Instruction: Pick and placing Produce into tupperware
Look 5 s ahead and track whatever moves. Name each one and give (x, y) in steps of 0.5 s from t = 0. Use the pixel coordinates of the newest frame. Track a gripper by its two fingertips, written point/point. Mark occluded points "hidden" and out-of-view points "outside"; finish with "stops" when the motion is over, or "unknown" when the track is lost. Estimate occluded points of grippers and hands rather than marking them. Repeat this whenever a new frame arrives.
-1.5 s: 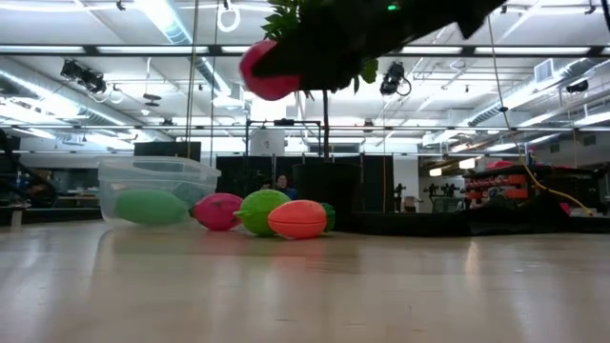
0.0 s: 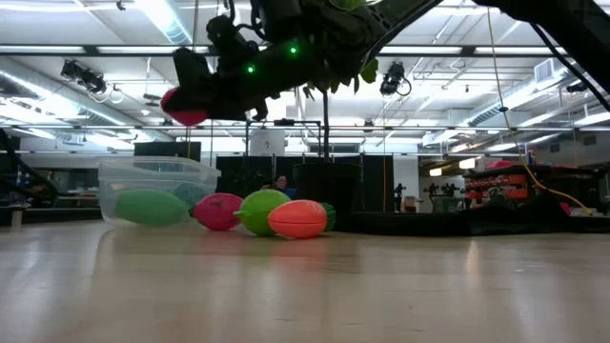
round pink toy fruit: (185, 106) (173, 121) (161, 136) (164, 153) (169, 158) (161, 174) (150, 194) stops
robot's right gripper: (163, 108)/(190, 115) (157, 102)/(183, 113) (135, 119)/(162, 129) (143, 154)/(172, 159) (150, 168)/(178, 171) (146, 167)/(178, 170) (142, 124)/(172, 127) (216, 134)/(228, 128) (217, 178)/(229, 167) (207, 190)/(221, 183) (204, 188)/(219, 183)

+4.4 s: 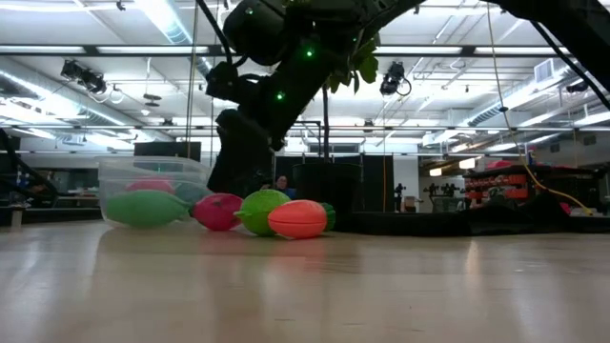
magenta toy radish: (218, 212) (218, 212) (218, 212) (219, 212) (221, 212) (223, 212) (227, 195) (212, 137) (188, 114) (170, 121) (167, 121)
robot's right gripper: (210, 190)/(224, 182) (203, 188)/(218, 183) (204, 206)/(219, 202) (204, 209)/(219, 205) (208, 211)/(221, 208) (210, 210)/(221, 207) (229, 204)/(237, 201) (218, 125)/(226, 126) (176, 117)/(189, 121) (155, 106)/(171, 115) (155, 109)/(172, 119)

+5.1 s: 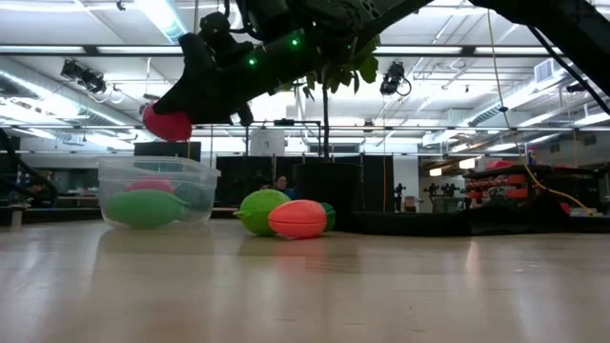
magenta toy radish: (167, 121) (167, 146) (168, 144) (174, 164) (180, 185) stops
orange toy carrot: (300, 219) (300, 219) (300, 219) (300, 219) (300, 219) (300, 219) (300, 219) (298, 219) (296, 219) (295, 219) (267, 179)
bright green toy lime: (265, 212) (265, 212) (265, 212) (265, 212) (265, 212) (265, 212) (265, 212) (263, 212) (262, 212) (260, 212) (239, 210)
robot's right gripper: (156, 111)/(172, 121) (155, 133)/(171, 143) (154, 131)/(171, 142) (154, 135)/(173, 147) (252, 134)/(247, 146) (343, 82)/(332, 98) (318, 161)/(306, 165) (324, 200)/(302, 199) (321, 221)/(297, 215) (318, 239)/(302, 235) (313, 221)/(301, 219)

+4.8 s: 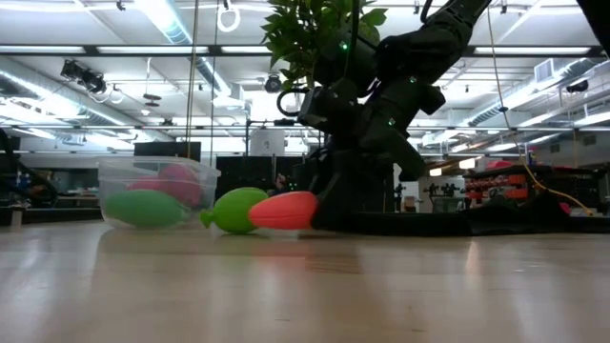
orange toy carrot: (288, 211) (234, 131) (174, 111) (156, 138) (152, 166) (151, 175) stops
bright green toy lime: (239, 211) (239, 210) (237, 212) (231, 212) stops
oblong green toy vegetable: (147, 208) (147, 208) (147, 208) (148, 208) (155, 208) stops
robot's left gripper: outside outside outside outside outside outside outside (249, 16)/outside (268, 116)/(290, 115) (248, 172)/(268, 187) (232, 190)/(253, 203)
robot's right gripper: (313, 227)/(302, 225) (259, 152)/(251, 155) (189, 124)/(190, 126) (156, 150)/(162, 148) (169, 153)/(178, 147) (185, 154)/(190, 148) (286, 100)/(266, 111) (435, 144)/(402, 146) (479, 111)/(441, 124) (465, 103)/(429, 118) (458, 92)/(425, 112)

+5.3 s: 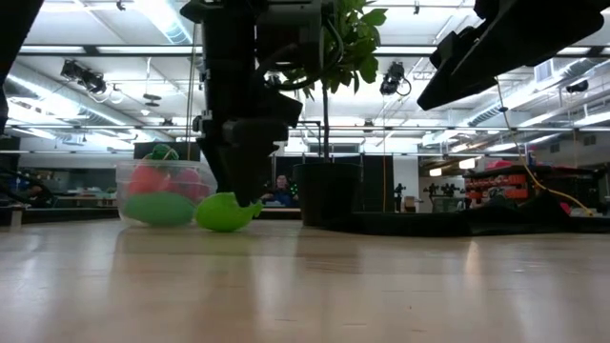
bright green toy lime: (227, 212) (227, 212) (228, 212) (249, 151) (209, 72) (162, 82) (166, 112) (178, 125) (171, 156) (169, 168) (169, 170)
robot's left gripper: (226, 193)/(244, 206) (224, 216)/(232, 237) (223, 224)/(229, 242) (255, 174)/(263, 181) (211, 74)/(216, 83) (154, 83)/(168, 89) (176, 129)/(187, 130) (182, 132)/(188, 134) (184, 134)/(190, 137) (256, 79)/(256, 65) (253, 53)/(243, 27)
robot's right gripper: (456, 88)/(423, 109) (453, 84)/(421, 106) (453, 83)/(420, 105) (453, 83)/(420, 105) (453, 83)/(421, 105) (453, 84)/(421, 105) (449, 76)/(417, 100) stops

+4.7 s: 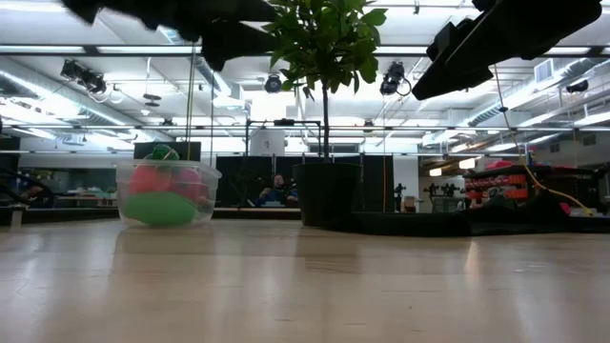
robot's left gripper: (280, 43)/(276, 15) (247, 72)/(236, 54) (217, 24)/(208, 13) (168, 8)/outside (140, 4)/outside (118, 9)/(116, 7) (120, 21)/(116, 18) stops
robot's right gripper: (450, 75)/(417, 99) (441, 70)/(412, 94) (438, 71)/(410, 95) (429, 76)/(405, 99) (424, 77)/(403, 101) (421, 78)/(402, 100) (393, 114)/(385, 122) (430, 47)/(430, 48) (475, 13)/(475, 13) (480, 24)/(480, 24) (495, 6)/(495, 6)

